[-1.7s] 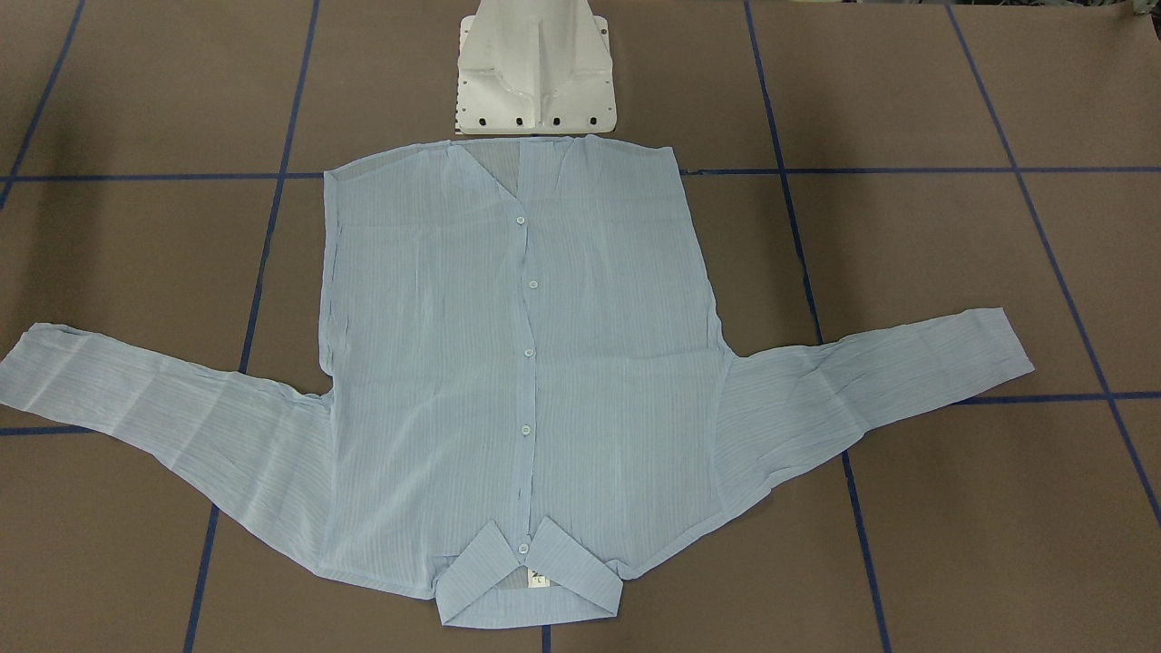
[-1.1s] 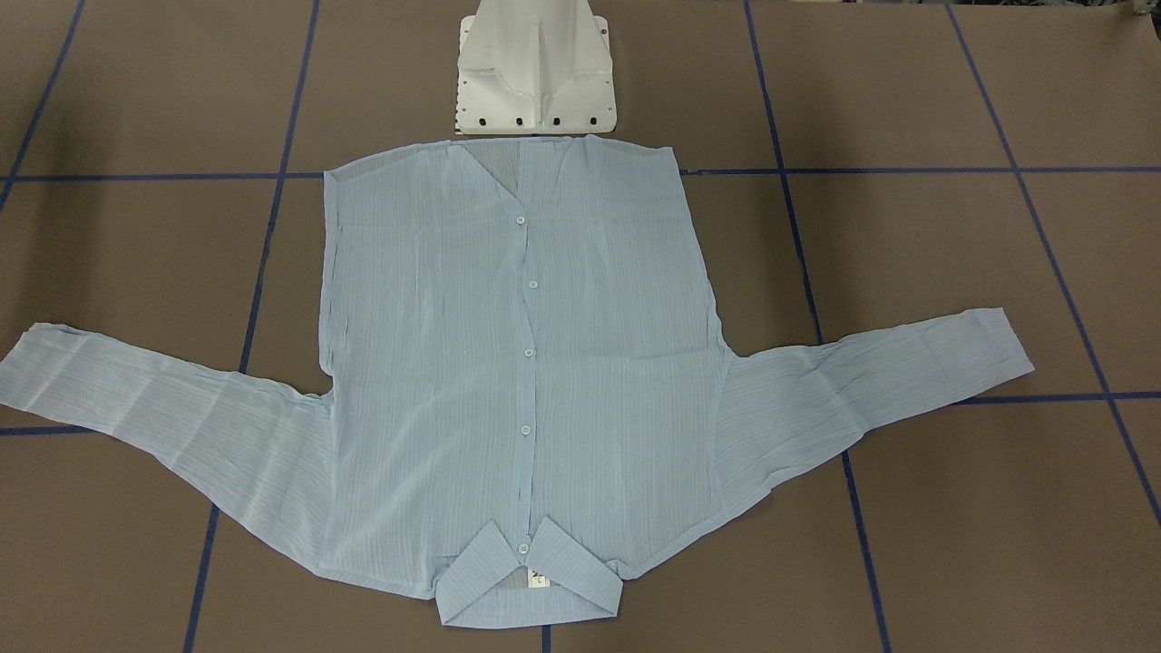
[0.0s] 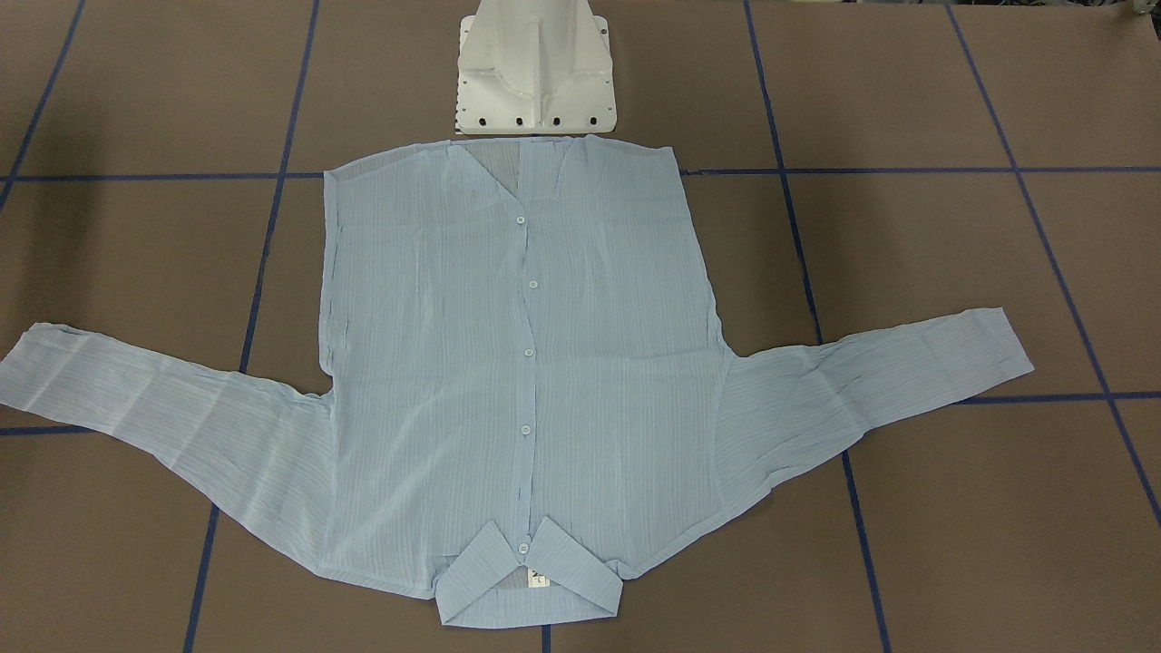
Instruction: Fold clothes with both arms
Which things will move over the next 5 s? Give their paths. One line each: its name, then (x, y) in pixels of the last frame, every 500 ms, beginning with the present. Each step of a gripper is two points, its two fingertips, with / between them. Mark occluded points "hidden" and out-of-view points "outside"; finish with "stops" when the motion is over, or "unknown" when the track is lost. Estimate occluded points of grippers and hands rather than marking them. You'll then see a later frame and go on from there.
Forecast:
light blue button-up shirt: (517, 385) (517, 385) (517, 385) (517, 385) (517, 385) (518, 385) (519, 385) (520, 385) (527, 384) (541, 381) (554, 379)
robot's right gripper: outside outside outside (15, 376)/outside (15, 378)/outside (11, 384)/outside outside outside (51, 372)/(51, 372) (292, 388)/(291, 388) (508, 404)/(508, 404)

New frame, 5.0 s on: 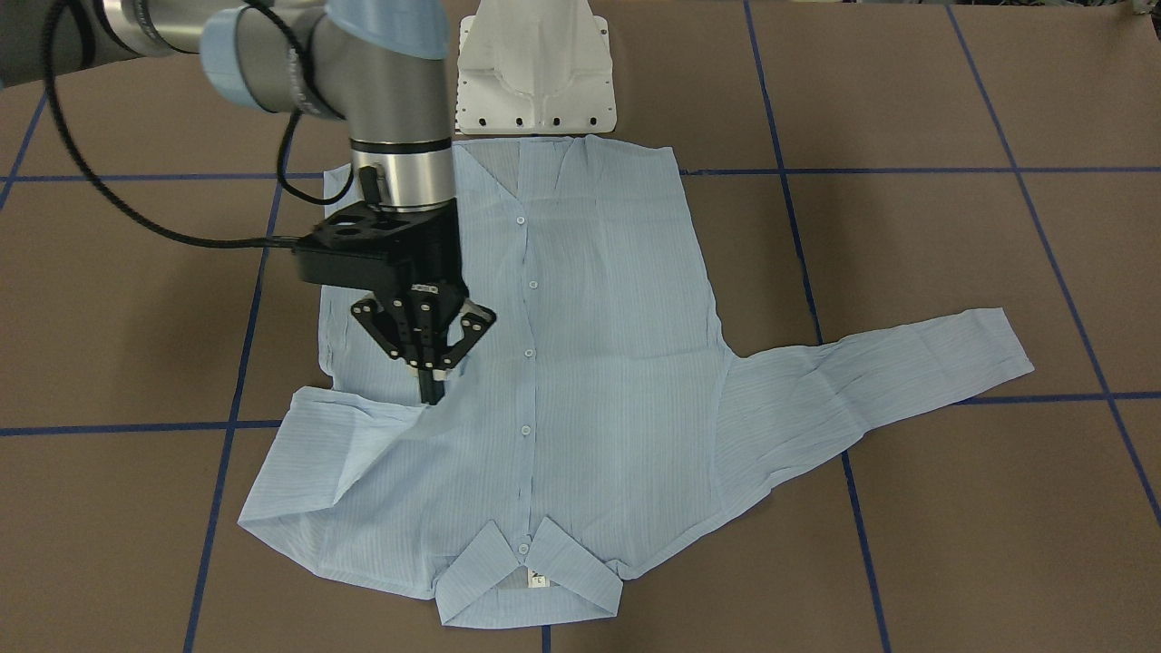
robot's left gripper: outside outside outside outside outside (1130, 307)/(1055, 282) (1052, 311)/(990, 294) (1034, 318)/(992, 310) (1030, 318)/(1001, 315) (1023, 318)/(993, 315) (1011, 317)/(982, 313)
robot's right gripper: (515, 403)/(515, 403) (614, 402)/(614, 402) (684, 387)/(670, 386) (713, 405)/(633, 396) (541, 425)/(442, 420) (166, 373)/(55, 394) (7, 329)/outside outside stops

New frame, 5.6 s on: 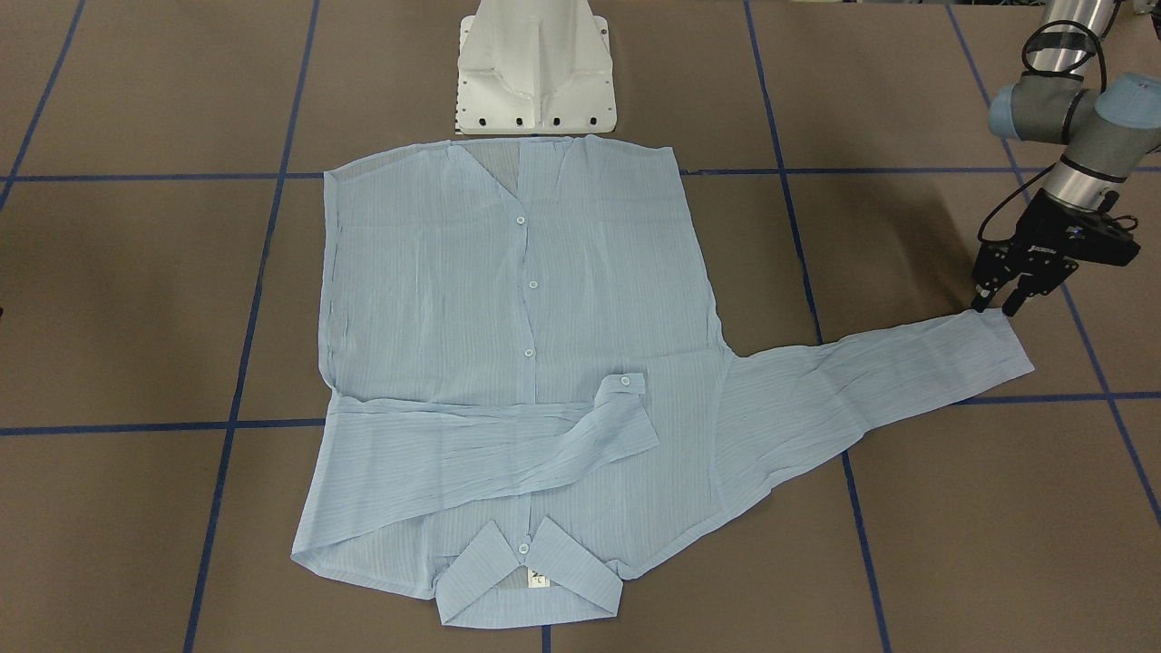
light blue button-up shirt: (564, 375) (564, 375) (563, 375) (561, 375) (556, 376) (544, 376) (532, 377) (524, 377) stops
robot's left gripper: (1009, 316)/(979, 312) (1004, 316)/(984, 314) (994, 314)/(994, 314) (969, 312)/(969, 312) (889, 333)/(889, 333) (748, 373)/(748, 373) (578, 391)/(578, 391) (463, 372)/(463, 372) (433, 355)/(431, 354) (435, 340)/(384, 315) (486, 337)/(421, 307)
robot's right gripper: outside outside outside outside outside outside outside outside outside outside (85, 325)/outside

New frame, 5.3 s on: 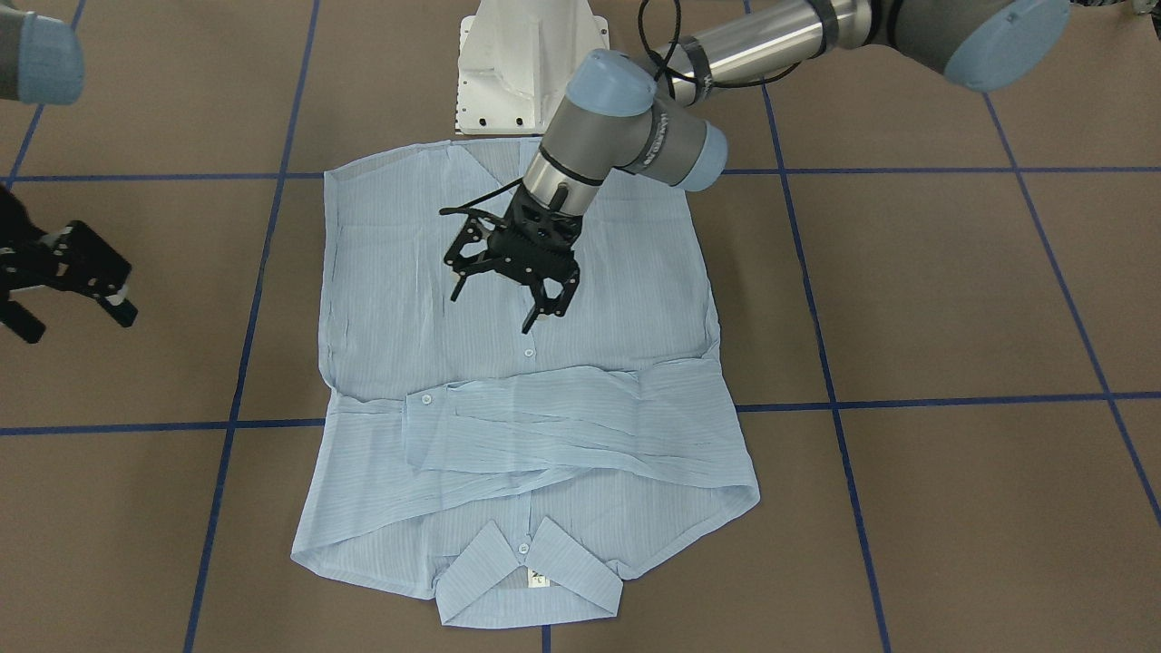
robot's left gripper: (569, 312)/(506, 281) (678, 246)/(616, 219) (704, 188)/(651, 172) (698, 158)/(650, 149) (677, 154)/(652, 150) (674, 155)/(655, 154) (675, 157)/(656, 155) (672, 158)/(657, 157) (663, 157)/(662, 157) (653, 153)/(653, 153) (649, 151)/(649, 151)
robot's right gripper: (199, 301)/(119, 312) (322, 215)/(256, 219) (336, 180)/(273, 182) (339, 178)/(277, 179) (341, 177)/(279, 179) (342, 177)/(280, 179) (342, 177)/(280, 179) (342, 177)/(280, 179) (346, 174)/(284, 176) (348, 165)/(290, 168) (330, 182)/(288, 185)

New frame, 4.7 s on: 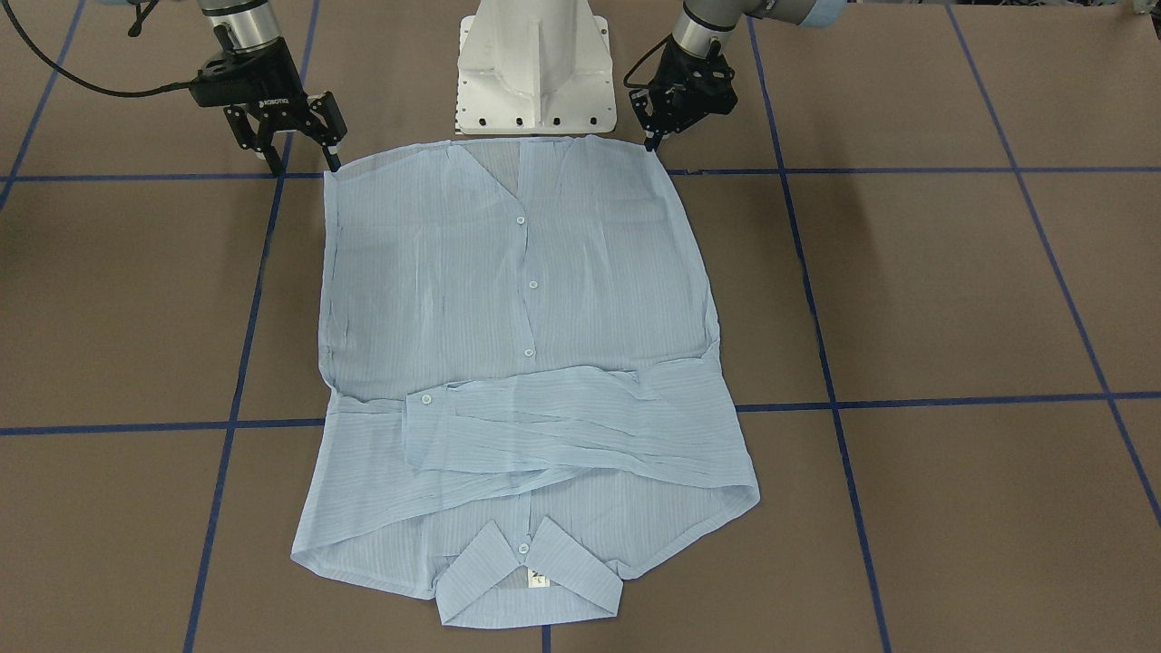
light blue button-up shirt: (522, 375) (522, 375) (522, 375) (522, 375) (522, 375) (522, 375) (521, 353) (520, 322) (526, 341) (531, 361) (534, 373)
robot's left gripper: (650, 152)/(650, 152) (648, 150)/(648, 150) (649, 151)/(649, 151) (650, 151)/(650, 151) (650, 151)/(650, 151) (650, 151)/(649, 151) (641, 106)/(640, 106) outside (658, 72)/(658, 72) (681, 192)/(681, 192) (705, 256)/(705, 256)
robot's right gripper: (336, 172)/(283, 176) (326, 186)/(298, 188) (329, 187)/(307, 188) (337, 189)/(315, 191) (337, 187)/(323, 188) (333, 183)/(333, 184) (344, 148)/(344, 148) (333, 58)/(333, 58) (338, 84)/(338, 84) (353, 217)/(353, 217) (343, 308)/(343, 308)

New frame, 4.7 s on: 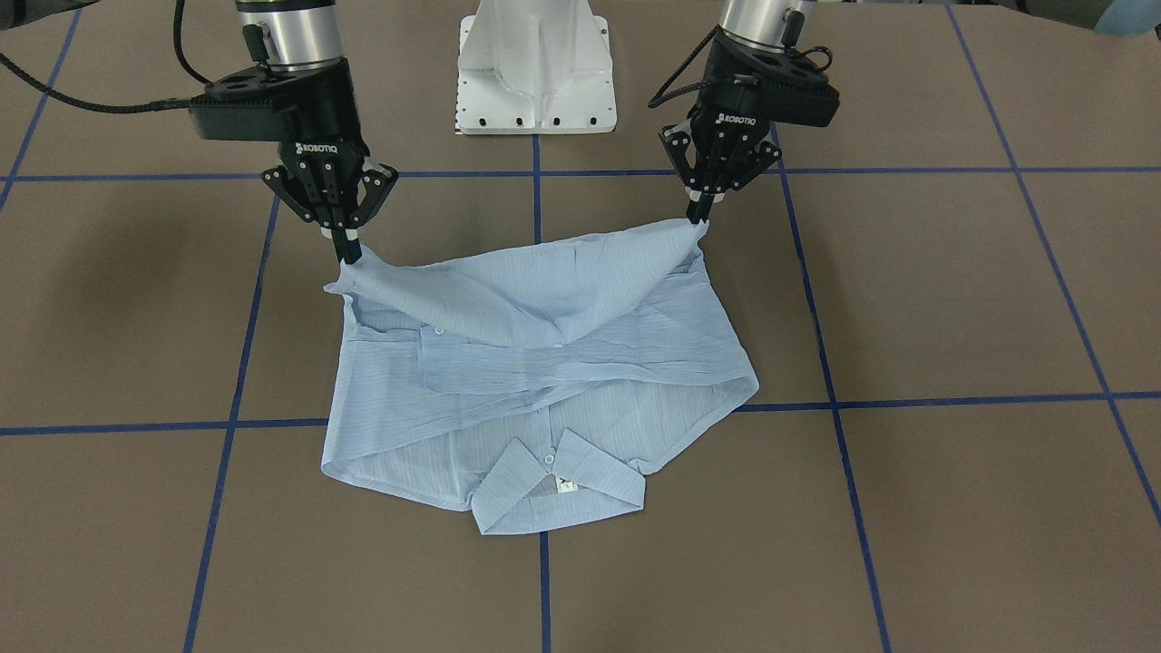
robot's left gripper: (696, 223)/(695, 223) (697, 322)/(697, 322) (725, 407)/(725, 407) (771, 428)/(770, 428) (779, 430)/(779, 430) (781, 417)/(759, 414) (778, 327)/(713, 310) (724, 281)/(669, 268) (719, 279)/(675, 270) (718, 281)/(677, 273) (704, 279)/(681, 274)
robot's right gripper: (350, 265)/(350, 265) (349, 369)/(349, 369) (336, 432)/(336, 432) (319, 448)/(319, 448) (307, 455)/(307, 455) (314, 457)/(292, 454) (350, 441)/(278, 433) (353, 439)/(280, 431) stops

